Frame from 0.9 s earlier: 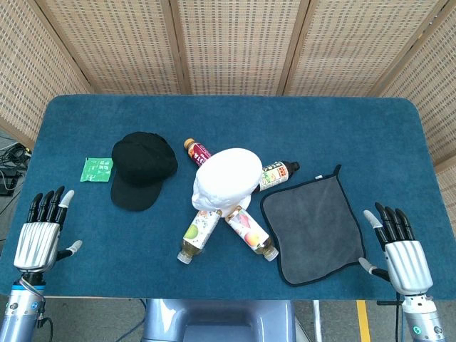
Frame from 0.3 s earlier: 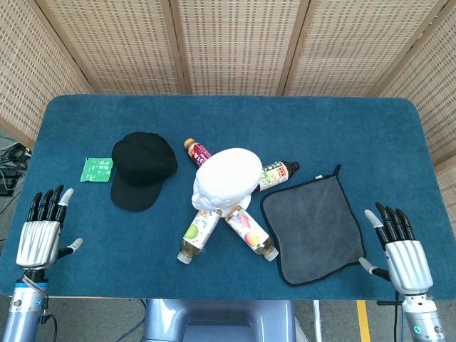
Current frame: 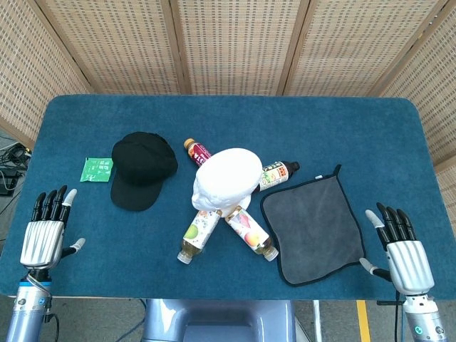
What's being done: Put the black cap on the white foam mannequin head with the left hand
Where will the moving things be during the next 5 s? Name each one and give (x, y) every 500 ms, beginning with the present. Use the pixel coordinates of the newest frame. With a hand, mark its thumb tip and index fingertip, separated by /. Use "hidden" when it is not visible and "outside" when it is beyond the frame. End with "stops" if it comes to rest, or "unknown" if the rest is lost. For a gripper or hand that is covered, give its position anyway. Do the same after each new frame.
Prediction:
black cap: (142, 170) (142, 170) (142, 170) (143, 169) (144, 168) (145, 167) (145, 166) (144, 165) (144, 158) (138, 133) (147, 116)
left robot hand: (83, 240)/(75, 190) (83, 227)/(76, 182) (102, 217)/(108, 185) (119, 213)/(127, 186) (126, 204)/(132, 187) (127, 199)/(136, 180) (127, 198)/(135, 182) (125, 193)/(131, 180) (122, 187)/(128, 174) (114, 162)/(117, 152) (114, 147)/(118, 137)

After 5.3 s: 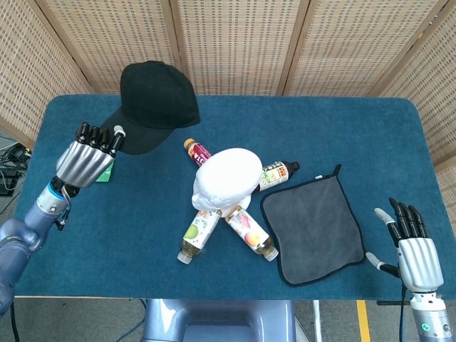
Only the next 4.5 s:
black cap: (154, 108) (211, 130) (241, 165) (232, 170) (222, 170) (216, 175) (215, 178) stops
left robot hand: (115, 141)/(120, 130) (167, 161)/(173, 149) (199, 192)/(206, 180) (192, 193)/(198, 182) (183, 192)/(189, 182) (177, 194)/(182, 185) (177, 196)/(184, 189) (176, 197)/(183, 189) (171, 195)/(178, 185) (166, 191)/(172, 180)
right robot hand: (368, 254)/(376, 209) (372, 253)/(382, 208) stops

